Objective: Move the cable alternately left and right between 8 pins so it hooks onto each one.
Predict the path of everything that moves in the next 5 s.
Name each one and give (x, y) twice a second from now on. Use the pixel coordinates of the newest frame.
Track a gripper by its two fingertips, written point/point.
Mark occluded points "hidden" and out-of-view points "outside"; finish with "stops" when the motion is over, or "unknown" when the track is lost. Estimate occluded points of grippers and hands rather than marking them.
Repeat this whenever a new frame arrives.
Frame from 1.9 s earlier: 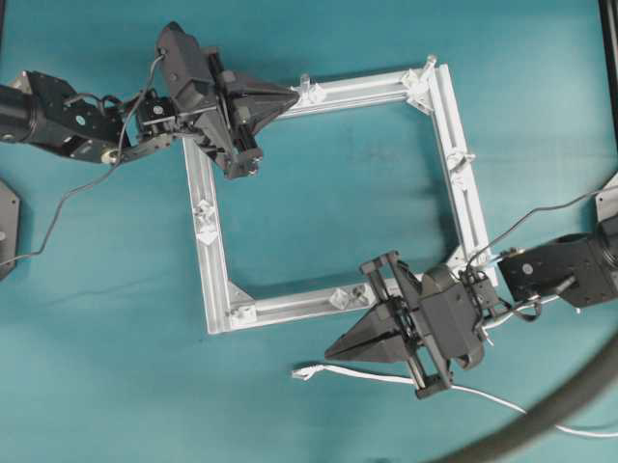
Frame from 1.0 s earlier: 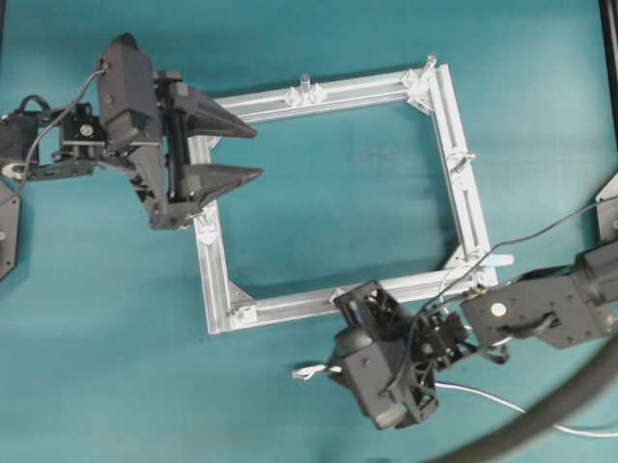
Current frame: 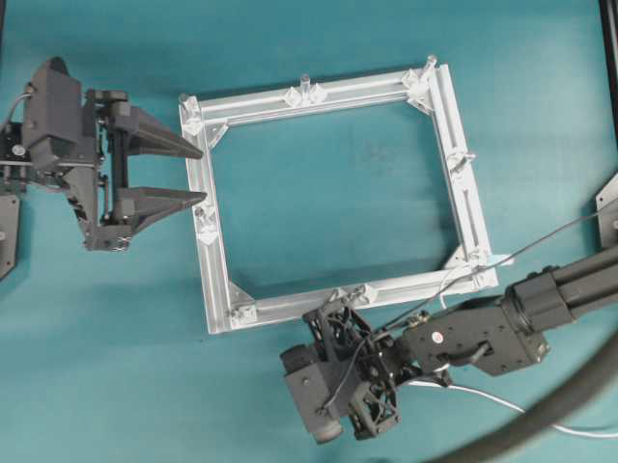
white cable: (488, 361) (495, 364) (509, 362) (512, 347) (493, 331) (484, 327) (480, 328) (465, 325) (446, 322) (441, 321) (437, 318)
left gripper: (203, 154)/(207, 196) (189, 161)/(192, 202) (157, 163)/(159, 205) (106, 164)/(105, 208) (80, 173)/(78, 216) (80, 176)/(78, 219) (81, 178)/(79, 220) (83, 182)/(81, 223) stops
right gripper: (325, 366)/(326, 369) (344, 368)/(345, 372) (383, 349)/(383, 353) (399, 292)/(398, 296) (344, 247)/(342, 250) (319, 247)/(318, 251) (308, 284)/(308, 288) (278, 343)/(279, 347) (233, 378)/(235, 382) (203, 341)/(202, 344) (191, 302)/(189, 305)

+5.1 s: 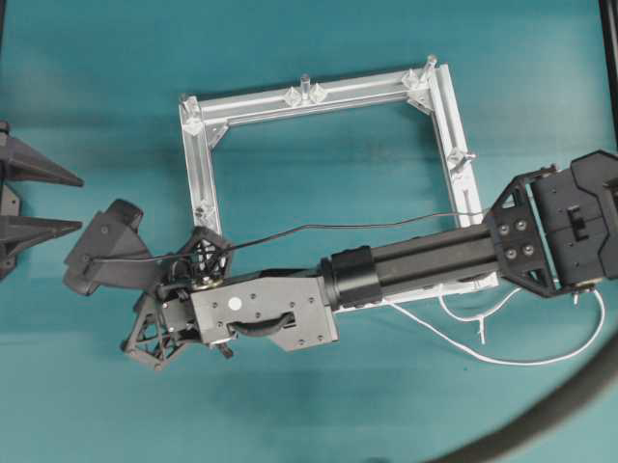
white cable: (436, 317) (434, 314) (425, 307) (406, 297) (388, 287) (374, 283) (362, 281) (352, 279) (348, 277) (344, 274) (340, 270)
right gripper: (191, 292)/(188, 295) (209, 273)/(206, 275) (245, 227)/(242, 230) (222, 191)/(219, 194) (199, 156)/(196, 159) (188, 123)/(185, 126) (184, 91)/(181, 94) (185, 68)/(182, 71) (199, 75)/(196, 78) (232, 97)/(229, 100) (255, 126)/(252, 128)

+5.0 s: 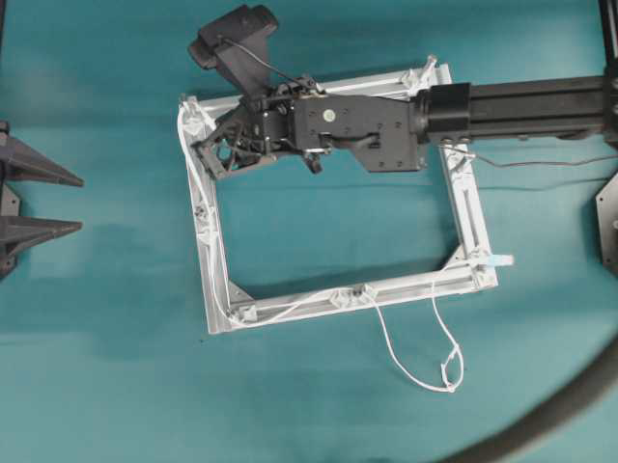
white cable: (340, 270) (339, 269) (337, 264) (329, 250) (323, 235) (317, 221) (312, 207) (312, 202) stops
right gripper: (255, 125)/(252, 128) (249, 136)/(246, 139) (277, 151)/(274, 154) (333, 142)/(330, 145) (376, 122)/(373, 125) (407, 99)/(404, 102) (437, 76)/(434, 79) (435, 61)/(432, 64) (450, 66)/(447, 69) (458, 77)/(455, 80) (459, 96)/(456, 99)

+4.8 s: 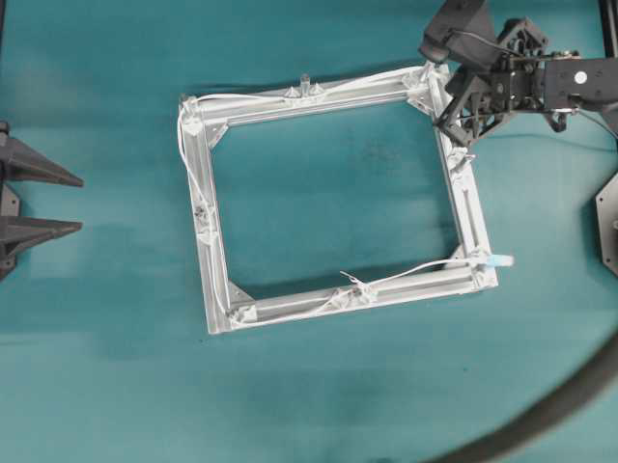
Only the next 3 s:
right gripper: (461, 89)/(458, 92) (456, 107)/(453, 110) (463, 101)/(446, 118) (463, 97)/(444, 116) (453, 89)/(434, 115) (457, 120)/(449, 154) (468, 152)/(469, 190)

